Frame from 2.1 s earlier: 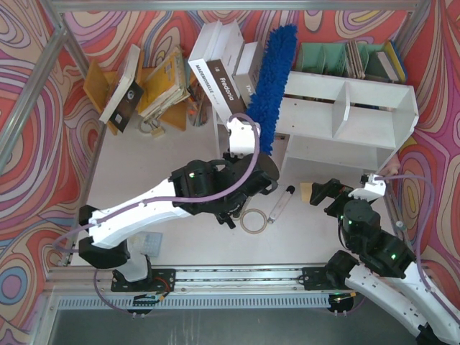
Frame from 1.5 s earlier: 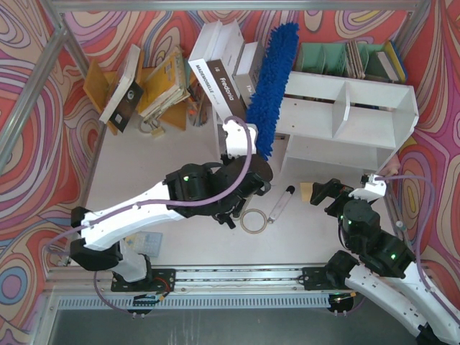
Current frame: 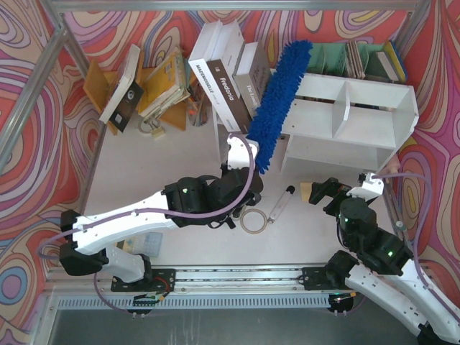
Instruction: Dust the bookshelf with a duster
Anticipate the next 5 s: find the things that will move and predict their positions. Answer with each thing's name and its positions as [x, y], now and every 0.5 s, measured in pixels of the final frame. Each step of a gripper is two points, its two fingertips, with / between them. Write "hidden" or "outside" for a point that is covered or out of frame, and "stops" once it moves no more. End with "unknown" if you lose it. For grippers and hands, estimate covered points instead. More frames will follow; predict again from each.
blue fluffy duster: [274, 120] [269, 110] [279, 114] [259, 93] [253, 99] [260, 112] [264, 109] [266, 106] [271, 114] [272, 110] [272, 114]
robot's left gripper: [245, 181]/[253, 184] [225, 176]/[233, 180] [218, 169]/[224, 175] [185, 141]/[192, 148] [186, 131]/[190, 138] [198, 141]/[201, 148] [199, 138]/[203, 145] [199, 133]/[203, 139] [210, 150]/[213, 157] [203, 131]/[207, 138] [213, 153]/[217, 159]

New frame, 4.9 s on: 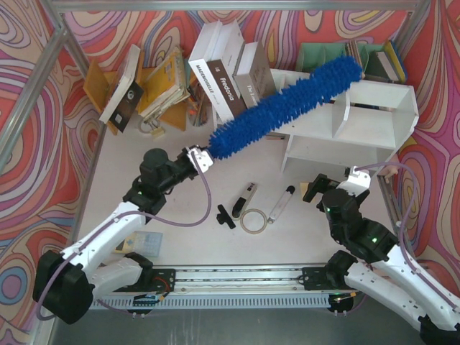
blue fluffy duster: [272, 116] [268, 103] [244, 88] [231, 75] [241, 85] [252, 103] [253, 108] [256, 113] [264, 125] [262, 116] [262, 107]
robot's left gripper: [209, 148]/[213, 154] [208, 154]/[213, 160] [185, 145]/[192, 151] [166, 122]/[173, 128] [181, 129]/[187, 135] [190, 139]/[194, 146] [187, 139]/[191, 146] [203, 151]/[206, 158] [199, 147]/[202, 153] stops

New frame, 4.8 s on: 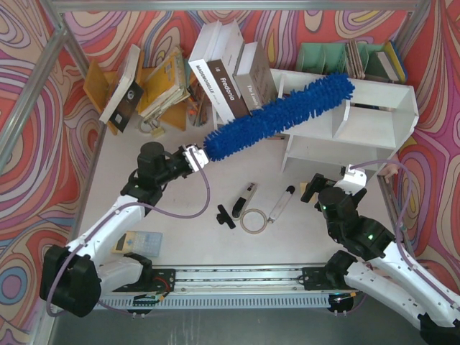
blue fluffy duster: [266, 123] [254, 76] [165, 61] [168, 84] [173, 109] [187, 127] [192, 139] [197, 153] [195, 145] [195, 144] [198, 154]
robot's left gripper: [203, 149]/[206, 155] [193, 136]/[200, 142] [159, 124]/[168, 126] [145, 149]/[153, 148] [159, 172]/[166, 171] [174, 178]/[182, 178] [180, 191]/[187, 191] [186, 205]/[193, 205] [180, 187]/[186, 187] [185, 197]/[192, 197] [189, 206]/[196, 205]

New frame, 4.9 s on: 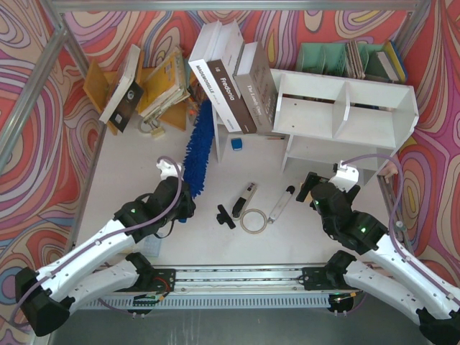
blue fluffy duster: [198, 155] [199, 152] [200, 151] [206, 161] [204, 153] [200, 138] [204, 150] [204, 159] [198, 145] [201, 153] [202, 161]
robot's left gripper: [189, 205]/[195, 205] [192, 202]/[198, 202] [194, 201]/[200, 201] [198, 208]/[204, 208] [197, 213]/[203, 213] [193, 184]/[200, 184] [197, 200]/[203, 200] [198, 213]/[205, 213] [187, 188]/[194, 187] [192, 203]/[198, 202] [194, 214]/[200, 213]

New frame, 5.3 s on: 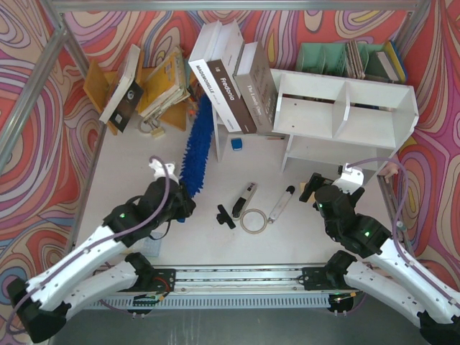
blue fluffy duster: [198, 151] [201, 151] [204, 156] [204, 162] [189, 132] [209, 108] [231, 84] [267, 78] [299, 97] [302, 108] [307, 110]
robot's left gripper: [189, 204]/[195, 204] [185, 196]/[191, 196] [197, 214]/[203, 214] [195, 208]/[201, 208] [181, 182]/[188, 183] [148, 156]/[156, 157] [186, 137]/[194, 138] [245, 145]/[255, 148] [280, 165]/[289, 167] [283, 176]/[291, 177] [289, 182]/[297, 183]
robot's right gripper: [308, 185]/[334, 193] [308, 185]/[334, 193] [307, 185]/[334, 193] [307, 185]/[334, 193] [308, 185]/[334, 193] [309, 184]/[335, 193] [311, 180]/[337, 188] [319, 173]/[346, 183] [324, 178]/[351, 188] [325, 179]/[353, 188] [333, 179]/[362, 188]

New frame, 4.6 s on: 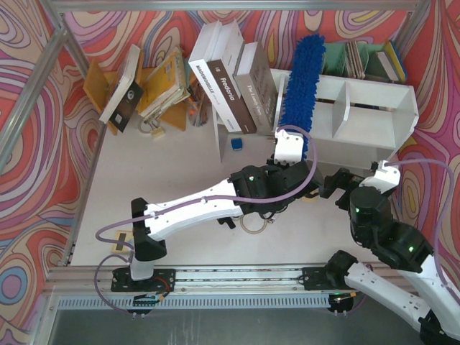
blue fluffy duster: [300, 109] [310, 110] [318, 118] [293, 113] [304, 120] [330, 126] [331, 121] [306, 103] [330, 119] [355, 133] [346, 109]
robot's left gripper: [284, 177]/[292, 179] [292, 184]/[300, 185] [291, 192]/[299, 195] [271, 180]/[280, 183] [258, 178]/[266, 180] [279, 180]/[287, 184] [278, 186]/[286, 192] [254, 159]/[262, 163] [278, 167]/[285, 172] [284, 182]/[289, 190] [272, 160]/[279, 167]
robot's right gripper: [328, 177]/[357, 186] [334, 179]/[362, 188] [335, 179]/[364, 188] [335, 179]/[364, 188] [335, 179]/[364, 188] [336, 179]/[365, 188] [338, 180]/[367, 190] stops

